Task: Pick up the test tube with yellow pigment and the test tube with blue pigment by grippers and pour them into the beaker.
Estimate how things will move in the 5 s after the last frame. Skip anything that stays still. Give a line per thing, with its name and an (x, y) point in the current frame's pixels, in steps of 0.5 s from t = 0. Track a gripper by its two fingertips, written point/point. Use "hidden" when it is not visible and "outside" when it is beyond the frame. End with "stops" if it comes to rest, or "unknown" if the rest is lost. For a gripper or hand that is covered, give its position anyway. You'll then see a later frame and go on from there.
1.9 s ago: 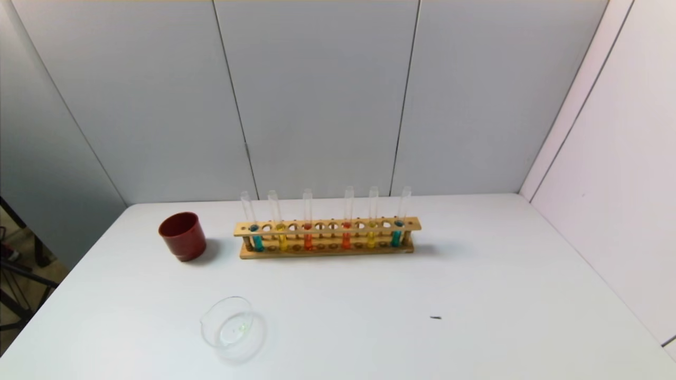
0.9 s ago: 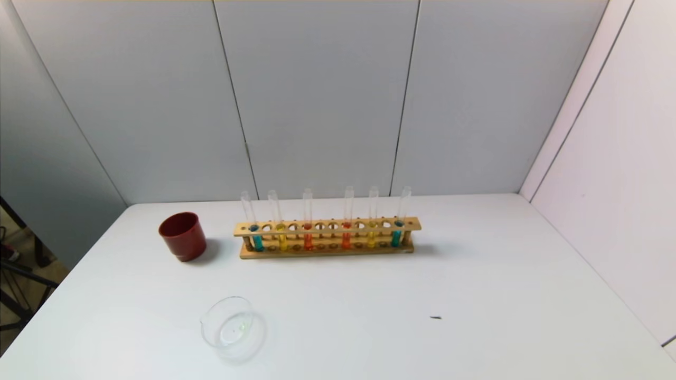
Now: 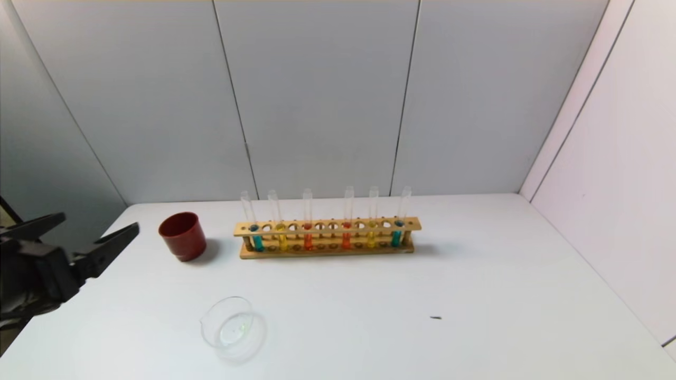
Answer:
test tube with blue pigment: (252, 222) (252, 222) (252, 222) (252, 222) (252, 222) (251, 222) (249, 218) (244, 205) (234, 185) (213, 194) (190, 235)
robot's left gripper: (75, 222)/(140, 230) (178, 196)/(225, 202) (220, 202)/(262, 209) (224, 208)/(265, 216) (228, 204)/(260, 209) (243, 206)/(249, 207) (243, 202)/(249, 203) (238, 187)/(245, 188) (228, 164)/(235, 164) (210, 158)/(218, 159) (192, 204)/(199, 206)

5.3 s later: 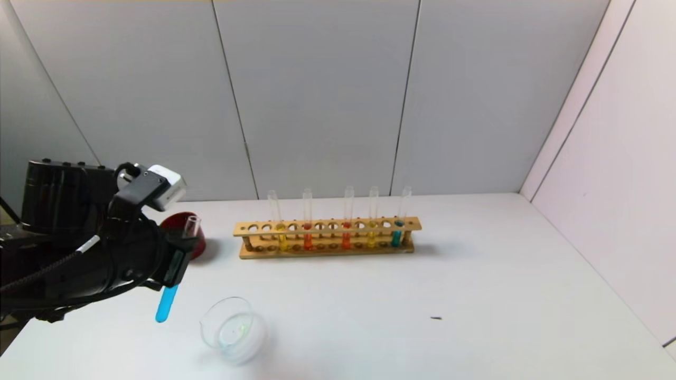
test tube with blue pigment: (177, 269) (164, 314) (164, 345) (170, 353) (175, 352) (171, 352) (165, 350) (159, 350) (154, 350) (151, 346) (156, 338)
robot's left gripper: (188, 237)/(195, 241) (184, 283)/(191, 288) (190, 318)/(196, 325) (196, 329)/(201, 336) (197, 327)/(201, 333) (195, 326)/(199, 333) (194, 324)/(198, 331) (188, 325)/(191, 333) (187, 327)/(191, 334) (190, 324)/(194, 332) (199, 314)/(201, 322)

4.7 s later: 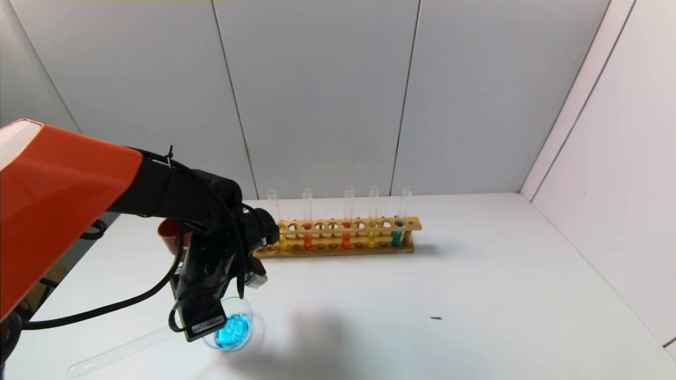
test tube with blue pigment: (148, 342) (164, 335) (162, 337) (158, 337) (157, 298) (157, 242) (160, 179) (166, 179) (173, 198) (173, 209) (177, 217)
robot's left gripper: (190, 320)/(192, 328) (206, 315)/(208, 323) (202, 316)/(204, 324) (201, 319)/(203, 327) (203, 288)/(209, 294) (176, 203)/(183, 205) (158, 144)/(166, 144) (164, 150)/(171, 150) (168, 172)/(175, 171) (170, 183)/(177, 183) (169, 193)/(179, 193)

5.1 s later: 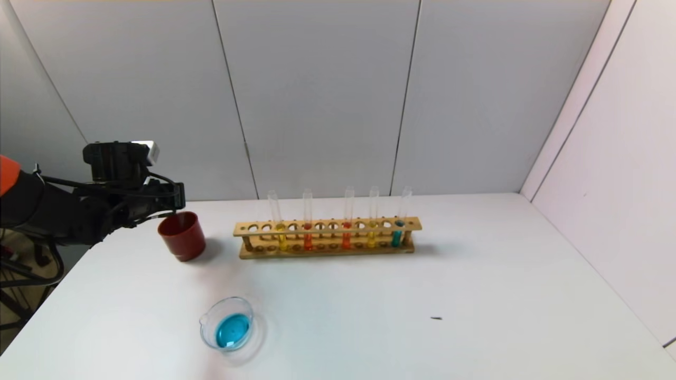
test tube with yellow pigment: (278, 221) (278, 221) (278, 221) (278, 221) (278, 221) (278, 221) (278, 221) (278, 221) (278, 219) (275, 203) (271, 175)
robot's left gripper: (168, 194)/(180, 193) (155, 190)/(198, 188) (181, 188)/(232, 192) (203, 198)/(256, 204) (241, 204)/(290, 208) (256, 206)/(301, 209) (256, 202)/(299, 205) (265, 203)/(294, 205) (277, 204)/(283, 204) (273, 188)/(280, 189) (271, 157)/(278, 157)

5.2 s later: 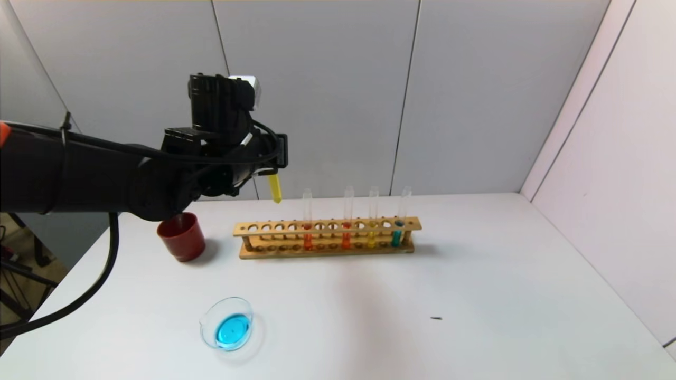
test tube with yellow pigment: (269, 164) (226, 202) (190, 246) (163, 299) (154, 324) (151, 334) (150, 338) (145, 343) (140, 345) (143, 340) (146, 334)
robot's left gripper: (267, 144)/(275, 144) (236, 155)/(245, 157) (197, 223)/(205, 227) (186, 264)/(192, 271) (182, 297)/(187, 305) (181, 310)/(184, 318) (187, 315)/(190, 324) (182, 322)/(184, 330) (176, 326)/(178, 335) (179, 324)/(181, 333) (187, 317)/(188, 326)

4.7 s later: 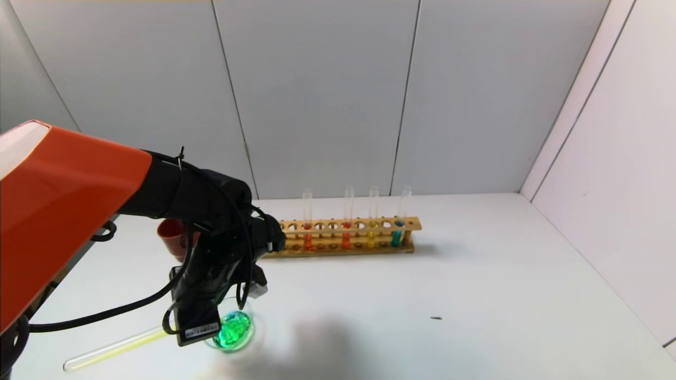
test tube with yellow pigment: (145, 338) (147, 330) (155, 321) (161, 316) (161, 316) (159, 322) (138, 295) (140, 254) (146, 211) (160, 186) (174, 185)
robot's left gripper: (182, 323)/(183, 332) (185, 316)/(186, 325) (191, 311)/(192, 320) (198, 308)/(198, 317) (196, 309)/(196, 318) (194, 309)/(196, 318) (181, 273)/(186, 280) (133, 219)/(141, 222) (145, 178)/(154, 179) (162, 159)/(170, 160) (172, 161)/(179, 161)

